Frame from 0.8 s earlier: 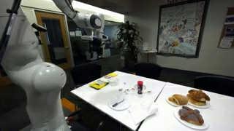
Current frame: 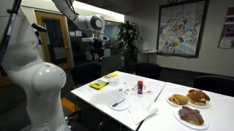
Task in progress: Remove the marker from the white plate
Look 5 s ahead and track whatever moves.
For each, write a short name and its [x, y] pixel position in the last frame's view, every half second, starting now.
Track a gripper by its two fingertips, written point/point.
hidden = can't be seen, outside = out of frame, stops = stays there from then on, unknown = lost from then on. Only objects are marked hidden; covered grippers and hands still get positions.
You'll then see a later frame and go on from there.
gripper: [100, 62]/[94, 61] [103, 62]/[96, 61] [104, 67]/[99, 66] [104, 77]/[99, 75] [110, 84]/[103, 82] [116, 85]/[108, 84] [118, 83]/[110, 82] [120, 88]/[113, 85] [123, 93]/[115, 89] [127, 101]/[119, 96] [129, 103]/[121, 98]

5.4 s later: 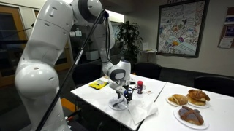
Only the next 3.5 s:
black and grey marker: [118, 103] [118, 103] [119, 103] [123, 102] [127, 101] [136, 99] [143, 100] [146, 106]
gripper: [128, 103]/[120, 98] [126, 104]/[121, 100] [125, 102]/[124, 101] [127, 102]/[125, 101] [134, 100]/[132, 99] [142, 97]/[141, 96] [150, 97]/[149, 96] [156, 103]/[150, 99]

